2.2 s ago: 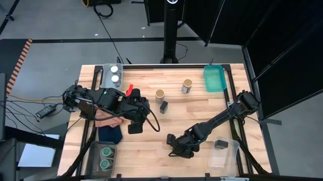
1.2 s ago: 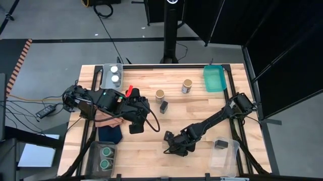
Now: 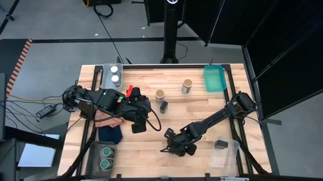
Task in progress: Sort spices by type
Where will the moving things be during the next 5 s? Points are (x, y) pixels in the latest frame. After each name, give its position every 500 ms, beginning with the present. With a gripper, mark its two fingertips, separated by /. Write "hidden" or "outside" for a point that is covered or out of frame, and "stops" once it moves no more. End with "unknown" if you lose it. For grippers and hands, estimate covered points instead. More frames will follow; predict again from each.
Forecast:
black spice box: hidden hidden hidden hidden hidden (190, 124) (189, 127) (187, 130) (186, 130) (185, 129) (181, 123)
robot's right gripper: (179, 149)/(171, 143) (177, 147)/(172, 143) (182, 142)/(178, 137) (187, 135)/(185, 131) (195, 126)/(193, 121) (196, 126)/(193, 119) (192, 126)/(188, 118) (192, 130)/(188, 122) (188, 130)/(185, 123) (188, 128)/(186, 124) (182, 126)/(181, 121)

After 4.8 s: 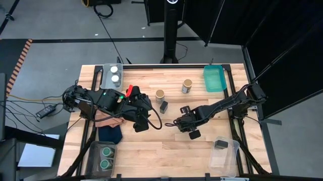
black spice box: (184, 128) (178, 115) (180, 113) (180, 113) (181, 114) (180, 116) (180, 118) (180, 120) (180, 120) (180, 120) hidden
robot's left gripper: (147, 102)/(150, 114) (147, 100)/(151, 113) (150, 97)/(154, 110) (150, 94)/(154, 106) (152, 93)/(157, 106) (151, 93)/(156, 106) (152, 95)/(157, 107) (158, 99)/(161, 112) (149, 101)/(151, 113) (130, 95)/(136, 107) (133, 107)/(138, 117)
robot's right gripper: (186, 127)/(184, 123) (177, 118)/(177, 113) (178, 112)/(179, 107) (180, 111)/(181, 108) (177, 113)/(178, 109) (177, 119)/(179, 114) (179, 119)/(181, 113) (190, 118)/(191, 111) (184, 122)/(183, 114) (180, 120)/(180, 113) (179, 120)/(180, 111)

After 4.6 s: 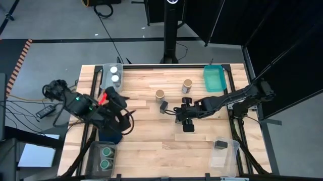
black spice box: (180, 120) hidden hidden hidden hidden (188, 131) hidden hidden hidden hidden hidden
robot's left gripper: (130, 97)/(136, 109) (134, 108)/(139, 118) (133, 108)/(139, 118) (133, 108)/(138, 118) (133, 107)/(138, 118) (133, 107)/(139, 118) (133, 107)/(139, 117) (133, 106)/(139, 116) stops
robot's right gripper: (180, 120)/(180, 113) (180, 120)/(180, 111) (179, 121)/(179, 112) (179, 122)/(179, 115) (181, 121)/(181, 117) (190, 130)/(191, 126) (217, 154)/(217, 149) (224, 151)/(226, 147) (222, 151)/(225, 147) (221, 152)/(225, 146) (222, 151)/(225, 144)

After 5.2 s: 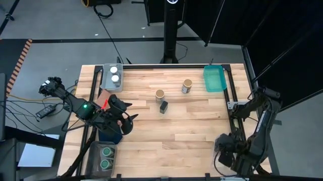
black spice box with green label: (164, 107) (164, 107) (164, 107) (164, 107) (164, 107) (164, 107) hidden hidden (178, 115) (201, 137) (217, 153)
robot's right gripper: (221, 148)/(224, 140) (192, 122)/(194, 115) (172, 113)/(170, 105) (165, 113)/(162, 107) (165, 110)/(160, 105) (165, 110)/(160, 106) (168, 110)/(164, 107) (169, 110)/(166, 106) (179, 114)/(177, 109) (207, 137)/(206, 132) (223, 155)/(224, 151)

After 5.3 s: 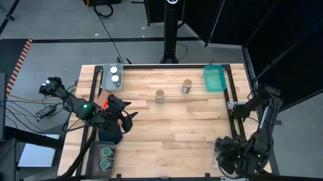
robot's left gripper: (132, 103)/(138, 112) (132, 102)/(138, 111) (132, 102)/(138, 111) (132, 102)/(138, 111) (132, 102)/(138, 111) (132, 102)/(138, 111) (132, 102)/(138, 112) (132, 102)/(138, 111) (139, 105)/(146, 114) (141, 106)/(148, 115) (141, 106)/(148, 115)
robot's right gripper: (225, 157)/(227, 153) (226, 156)/(228, 152) (226, 153)/(228, 149) (224, 152)/(227, 147) (224, 153)/(227, 147) (224, 157)/(225, 149) (225, 169)/(219, 159) (223, 167)/(217, 157) (227, 169)/(219, 161) (224, 169)/(216, 162) (221, 169)/(212, 163)

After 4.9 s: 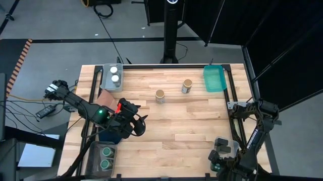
black spice box with green label: (218, 164) (218, 164) (218, 164) (218, 163) (218, 163) hidden hidden hidden (210, 148) (195, 133) (184, 128)
robot's left gripper: (141, 106)/(148, 115) (141, 106)/(148, 115) (141, 106)/(148, 115) (141, 106)/(148, 115) (141, 106)/(148, 115) (141, 106)/(148, 115) (141, 107)/(148, 116) (142, 107)/(148, 116) (147, 108)/(153, 118) (162, 110)/(165, 120) (171, 112)/(173, 124)
robot's right gripper: (221, 169)/(213, 162) (221, 169)/(212, 163) (220, 168)/(211, 163) (221, 167)/(212, 160) (222, 167)/(212, 159) (222, 166)/(212, 159) (219, 163)/(215, 159) (218, 161)/(216, 158) (215, 154)/(214, 150) (195, 133)/(195, 128) (182, 130)/(182, 124)

